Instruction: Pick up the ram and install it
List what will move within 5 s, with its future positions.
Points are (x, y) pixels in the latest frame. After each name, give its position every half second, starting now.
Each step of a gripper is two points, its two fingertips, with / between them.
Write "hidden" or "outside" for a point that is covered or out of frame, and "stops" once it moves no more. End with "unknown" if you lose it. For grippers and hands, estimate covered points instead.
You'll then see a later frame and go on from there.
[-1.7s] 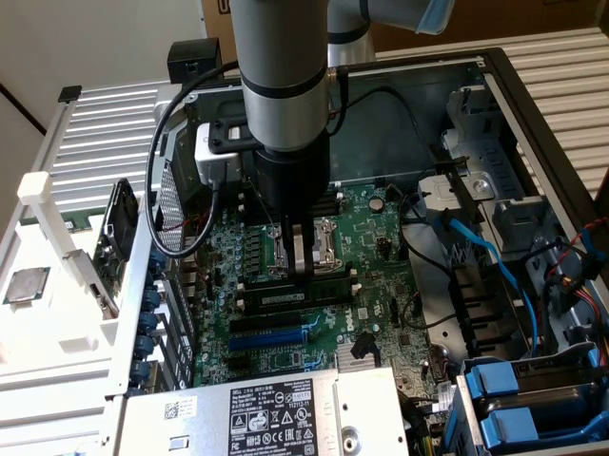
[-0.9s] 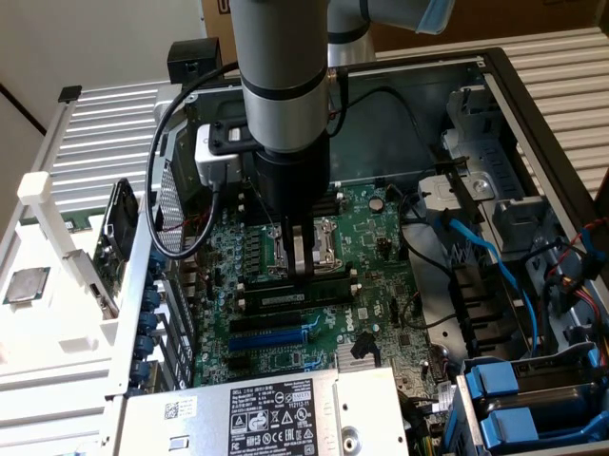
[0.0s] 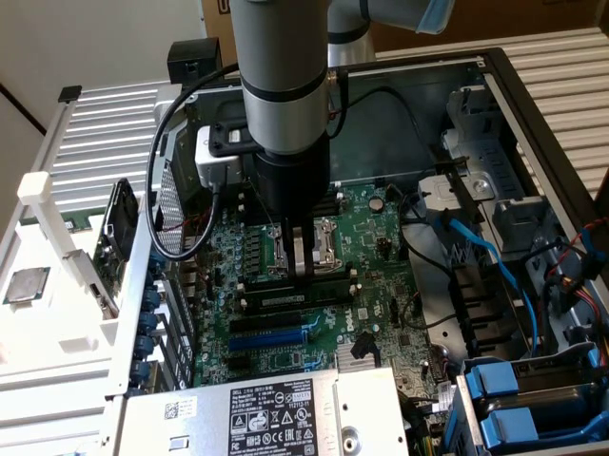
black two-finger gripper: (303, 288)/(302, 285) (303, 285)/(302, 282) (303, 282)/(302, 279) (303, 279)/(302, 276) stops

